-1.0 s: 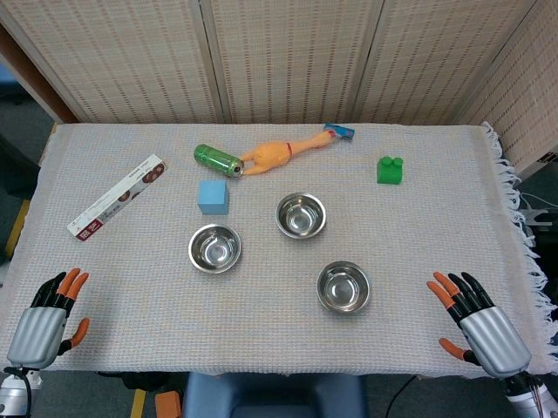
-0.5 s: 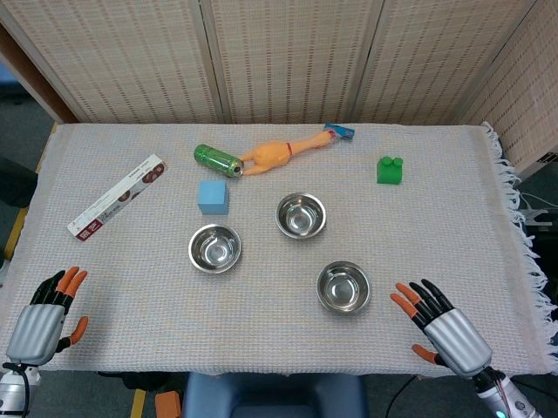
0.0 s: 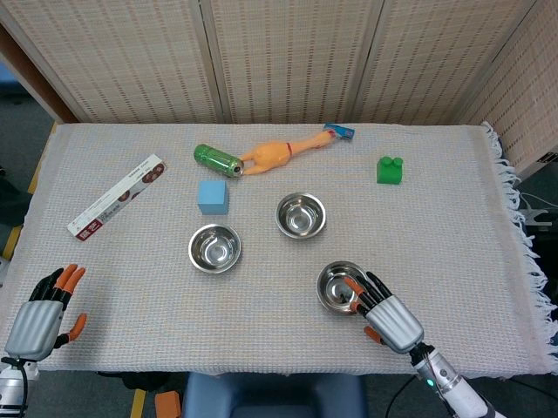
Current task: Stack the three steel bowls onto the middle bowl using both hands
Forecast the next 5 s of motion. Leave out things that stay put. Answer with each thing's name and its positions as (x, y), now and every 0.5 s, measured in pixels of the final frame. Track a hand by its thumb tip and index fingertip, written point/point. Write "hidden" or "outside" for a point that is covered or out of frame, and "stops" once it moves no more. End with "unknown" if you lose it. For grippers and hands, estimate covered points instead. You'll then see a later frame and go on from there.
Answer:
steel bowl: (344, 287) (342, 286) (330, 270) (326, 231) (305, 218) (298, 214) stops
steel bowl: (214, 248) (214, 248) (214, 248) (214, 248) (214, 248) (214, 248) (214, 248) (214, 248) (220, 245) (244, 228) (278, 211)
left robot hand: (84, 314)/(84, 269) (79, 313)/(78, 266) (76, 310)/(74, 264) (74, 308)/(71, 262) (70, 305)/(65, 260) (84, 308)/(83, 263) (140, 305)/(150, 266) (192, 282)/(199, 260) (210, 269)/(213, 253) (230, 253)/(236, 239) (266, 233)/(273, 219)
right robot hand: (365, 329)/(351, 304) (348, 313)/(338, 295) (342, 295)/(336, 277) (336, 257)/(329, 238) (318, 237)/(310, 214) (351, 246)/(343, 206) (414, 280)/(411, 229) (440, 296)/(439, 242) (441, 295)/(439, 241) (445, 292)/(445, 238) (458, 287)/(461, 231)

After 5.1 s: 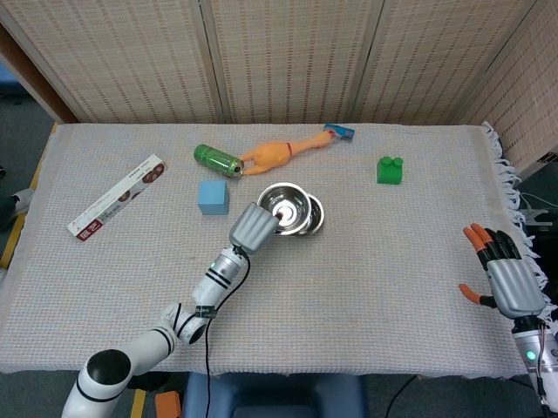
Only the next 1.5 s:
steel bowl: (284, 208) (296, 214) stops
left robot hand: (274, 229)/(281, 215) (290, 235)/(298, 218) (272, 246)/(286, 220) (235, 259)/(254, 228)

